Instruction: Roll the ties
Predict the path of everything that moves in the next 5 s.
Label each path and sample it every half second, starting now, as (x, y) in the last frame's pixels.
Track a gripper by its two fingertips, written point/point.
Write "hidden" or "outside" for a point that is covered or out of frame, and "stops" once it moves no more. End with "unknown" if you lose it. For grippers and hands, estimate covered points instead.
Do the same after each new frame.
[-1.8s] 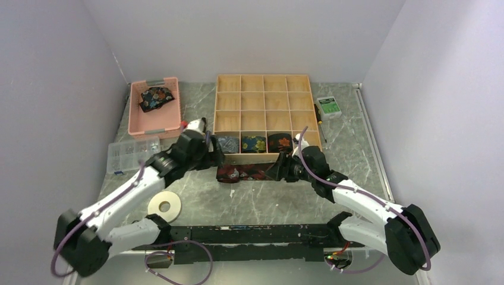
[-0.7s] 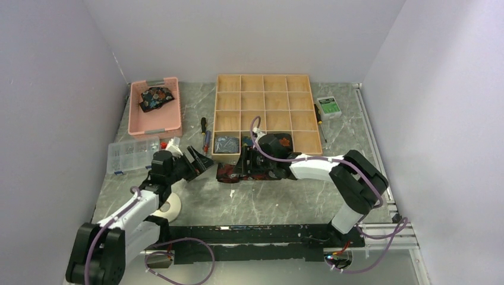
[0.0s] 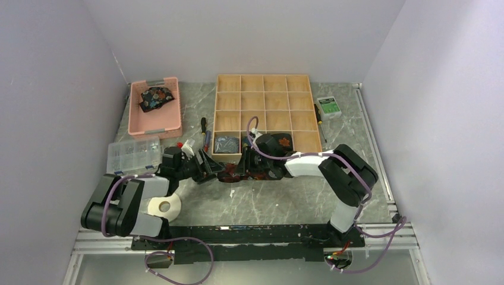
dark red patterned tie: (246, 172) (246, 172) (244, 172) (237, 170) stops
robot's left gripper: (216, 175)/(225, 169) (222, 175)/(229, 170) (227, 173)/(228, 173) (214, 170)/(216, 170) (211, 171)/(213, 172) (215, 171)/(223, 174) (223, 173)/(240, 177) (212, 169)/(230, 168) (218, 189)/(218, 189) (224, 189)/(224, 189) (224, 185)/(224, 185)
robot's right gripper: (235, 171)/(240, 171) (234, 171)/(238, 171) (233, 171)/(241, 171) (257, 165)/(269, 166) (276, 170)/(289, 171) (279, 170)/(292, 172) (278, 172)/(291, 174) (267, 176)/(278, 177) (235, 168)/(245, 168) (227, 168)/(236, 169) (226, 169)/(235, 169)

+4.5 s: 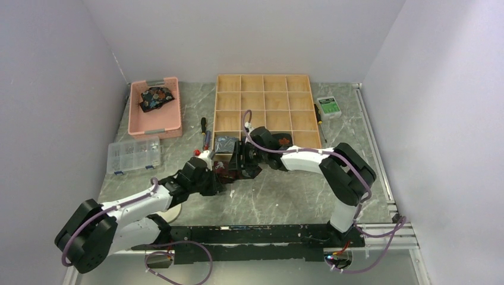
robot's left gripper: (224, 189)/(224, 189) (224, 185)/(224, 185) (226, 180)/(226, 180) (228, 180)/(228, 180) (223, 184)/(223, 184) (208, 180)/(213, 179) (200, 166)/(209, 157) (209, 168)/(217, 160) (216, 168)/(225, 162) (224, 168)/(228, 166) (226, 166)/(227, 165)
robot's right gripper: (227, 168)/(236, 168) (226, 169)/(235, 169) (228, 166)/(239, 167) (236, 165)/(247, 166) (250, 184)/(254, 184) (252, 172)/(261, 172) (230, 161)/(241, 161) (232, 165)/(240, 165) (235, 167)/(241, 168) (235, 168)/(242, 169) (242, 164)/(254, 165)

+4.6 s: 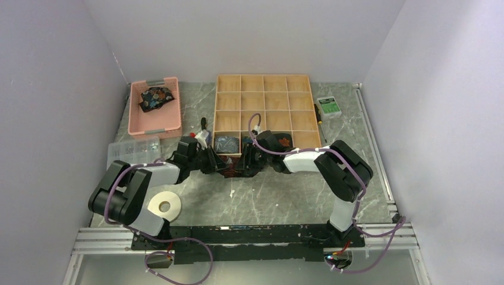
robot's left gripper: (227, 167)/(228, 167) (224, 166)/(226, 165) (228, 167)/(230, 167) (231, 167)/(238, 169) (238, 170)/(253, 175) (225, 164)/(243, 165) (221, 180)/(232, 181) (236, 186)/(236, 186) (241, 183)/(241, 183) (246, 176)/(246, 176) (232, 177)/(238, 178)
robot's right gripper: (235, 168)/(242, 169) (253, 164)/(266, 166) (278, 175)/(291, 178) (282, 177)/(294, 181) (282, 177)/(294, 181) (270, 174)/(283, 178) (246, 162)/(259, 165) (242, 165)/(253, 168) (245, 163)/(253, 167) (245, 163)/(254, 168) (246, 165)/(259, 171)

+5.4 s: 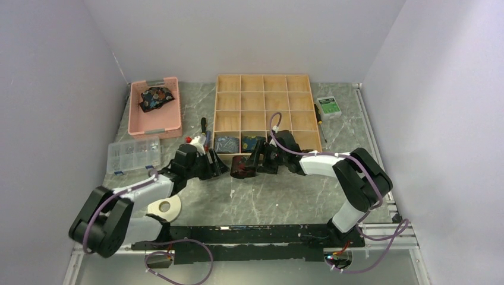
robot's left gripper: (218, 172)/(229, 169) (227, 170)/(235, 166) (228, 172)/(233, 169) (227, 174)/(232, 171) (220, 169)/(227, 166) (210, 170)/(220, 167) (207, 169)/(218, 164) (213, 177)/(226, 170) (223, 173)/(231, 167) stops
robot's right gripper: (245, 165)/(258, 170) (241, 163)/(253, 168) (236, 165)/(247, 170) (232, 164)/(244, 169) (231, 166)/(244, 170) (243, 165)/(261, 167) (254, 166)/(271, 167) (243, 170)/(258, 170) (238, 168)/(252, 169) (233, 165)/(248, 167) (233, 166)/(248, 167)

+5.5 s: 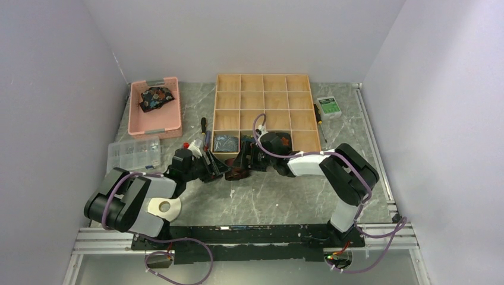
dark red patterned tie: (237, 169) (235, 169) (235, 170) (233, 170) (232, 170) (232, 172) (239, 172) (276, 148) (310, 126) (308, 133) (305, 139)
robot's left gripper: (222, 174)/(231, 168) (220, 174)/(228, 170) (218, 171)/(226, 166) (216, 174)/(222, 170) (218, 173)/(224, 169) (217, 173)/(224, 168) (211, 169)/(219, 164) (207, 167)/(216, 163) (208, 171)/(217, 167) (209, 173)/(217, 169) (210, 177)/(218, 174)
robot's right gripper: (232, 165)/(246, 168) (230, 167)/(245, 169) (229, 166)/(244, 168) (227, 167)/(241, 169) (225, 168)/(238, 169) (229, 169)/(235, 170) (234, 174)/(238, 175) (266, 141)/(269, 142) (314, 124)/(319, 126) (312, 133)/(318, 134) (302, 138)/(306, 139)

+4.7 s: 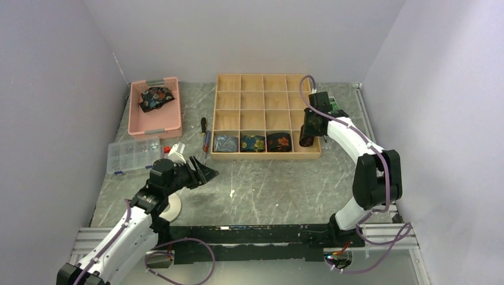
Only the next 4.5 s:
robot's left gripper: (209, 175)/(218, 172) (210, 177)/(218, 174) (210, 179)/(219, 176) (210, 180)/(219, 176) (211, 181)/(219, 177) (211, 181)/(219, 178) (211, 181)/(219, 178) (211, 184)/(219, 180) stops
robot's right gripper: (306, 133)/(311, 134) (297, 140)/(302, 141) (297, 141)/(302, 142) (295, 138)/(311, 141) (297, 131)/(317, 135) (305, 144)/(308, 145) (306, 147)/(307, 148) (307, 148)/(308, 148) (304, 129)/(315, 133) (308, 133)/(320, 138)

